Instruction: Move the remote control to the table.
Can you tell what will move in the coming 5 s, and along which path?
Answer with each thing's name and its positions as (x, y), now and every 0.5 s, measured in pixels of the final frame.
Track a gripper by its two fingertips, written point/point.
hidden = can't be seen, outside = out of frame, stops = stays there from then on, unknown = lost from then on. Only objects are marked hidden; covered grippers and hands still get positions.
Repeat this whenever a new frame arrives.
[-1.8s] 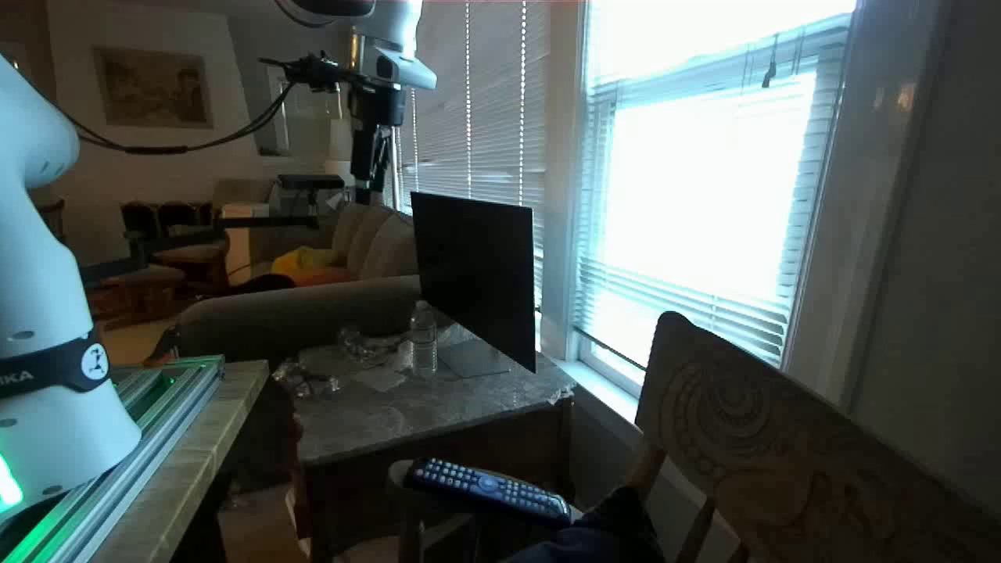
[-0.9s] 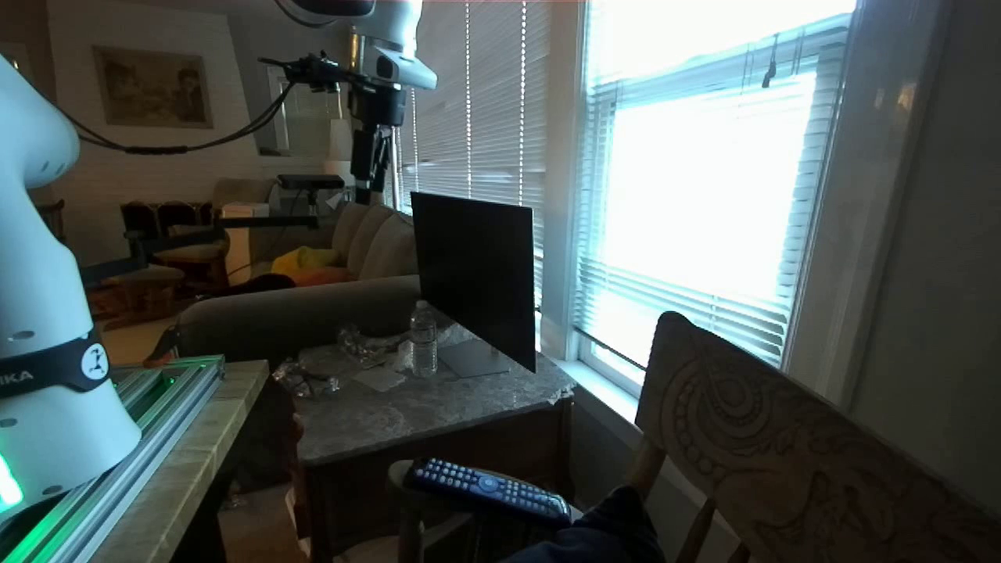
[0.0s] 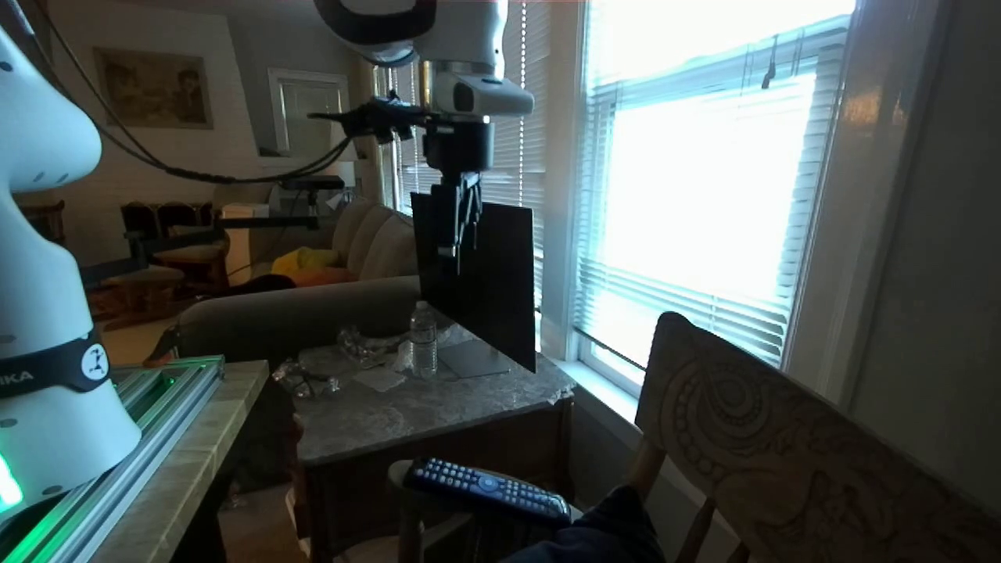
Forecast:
black remote control: (488, 491) (488, 491) (488, 491) (488, 491) (488, 491) (488, 491) (488, 491) (488, 491) (488, 491) (489, 490) (479, 467)
gripper: (451, 271)/(467, 250) (479, 345)/(495, 314) (488, 389)/(502, 353) (486, 402)/(501, 365) (496, 442)/(513, 401) (495, 484)/(512, 439) (494, 507)/(512, 461) (487, 518)/(505, 471) (487, 518)/(505, 471) (490, 517)/(501, 486) (492, 513)/(501, 485)

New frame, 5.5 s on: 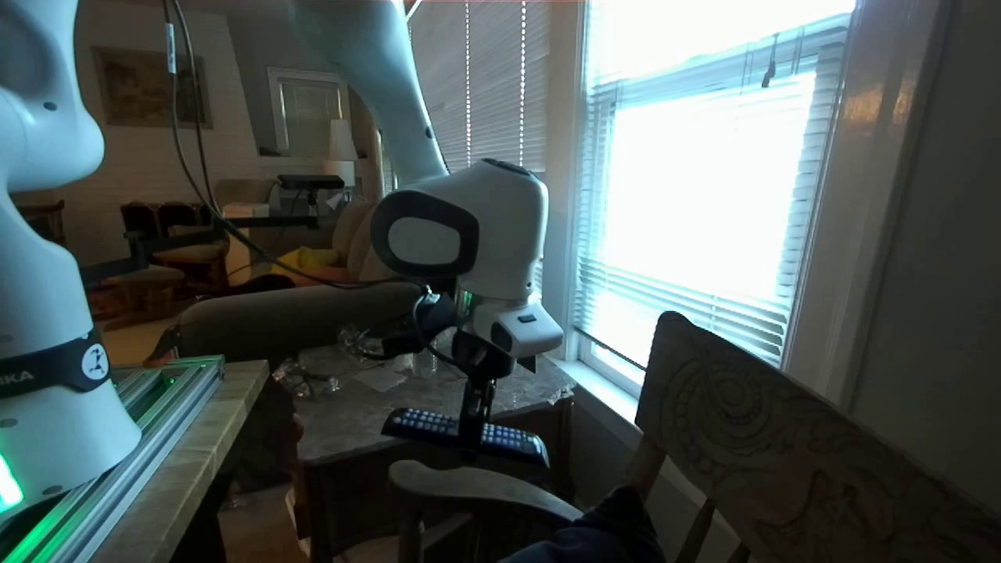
black remote control: (466, 436) (414, 388) (386, 348) (383, 340) (382, 329) (393, 336) (408, 353) (416, 370) (411, 382) stops
gripper: (471, 461)/(477, 436) (423, 405)/(423, 384) (401, 358)/(392, 344) (397, 350)/(387, 337) (396, 336)/(386, 324) (406, 340)/(395, 331) (422, 357)/(411, 349) (429, 374)/(419, 366) (423, 386)/(414, 377) stops

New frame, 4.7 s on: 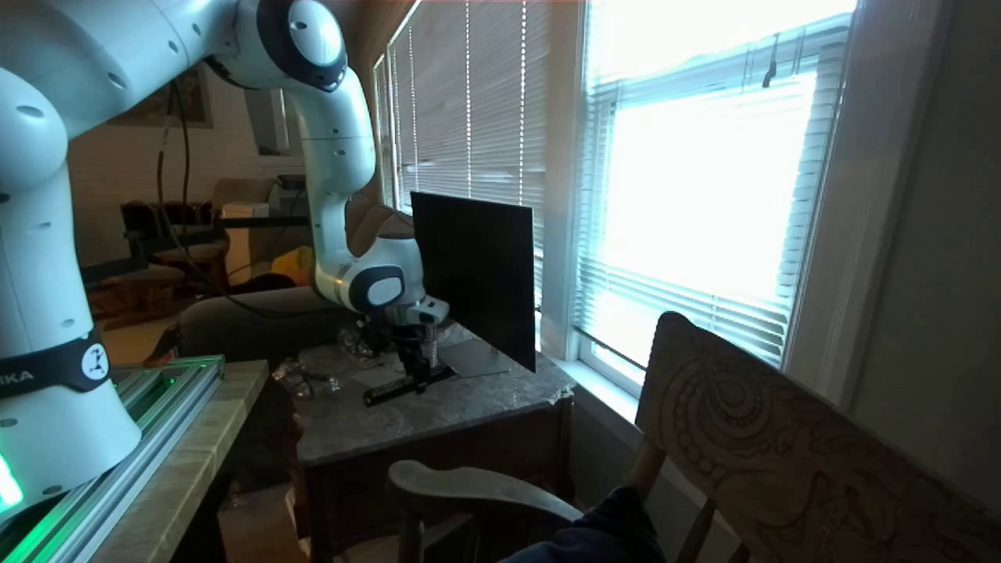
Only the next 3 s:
gripper: (420, 390)/(412, 380) (426, 391)/(417, 380) (429, 391)/(415, 372) (432, 389)/(418, 373) (407, 370)/(395, 358) (396, 340)/(386, 328) (396, 324)/(389, 311)

